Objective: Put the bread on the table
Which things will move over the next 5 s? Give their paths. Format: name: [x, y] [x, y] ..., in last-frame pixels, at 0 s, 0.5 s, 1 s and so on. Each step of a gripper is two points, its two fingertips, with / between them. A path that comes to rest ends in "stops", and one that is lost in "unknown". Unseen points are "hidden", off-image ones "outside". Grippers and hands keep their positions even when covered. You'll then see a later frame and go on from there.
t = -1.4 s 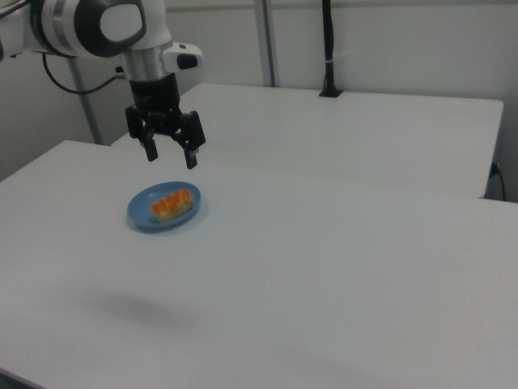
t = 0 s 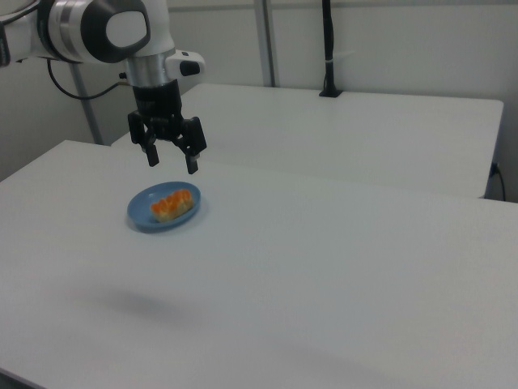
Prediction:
orange-topped bread loaf: [172, 205] [172, 205] [172, 205] [172, 205] [171, 205] [170, 204] [155, 195] [121, 177] [99, 202] [89, 258] [89, 258]
gripper: [194, 172]/[158, 165] [196, 172]/[160, 166] [198, 173]/[162, 167] [174, 157]/[153, 144] [165, 187]/[148, 174] [177, 213]/[161, 200] [173, 206]/[163, 198] [146, 164]/[133, 159] [83, 200]/[66, 197] [99, 251]/[78, 248] [102, 213]/[77, 209]

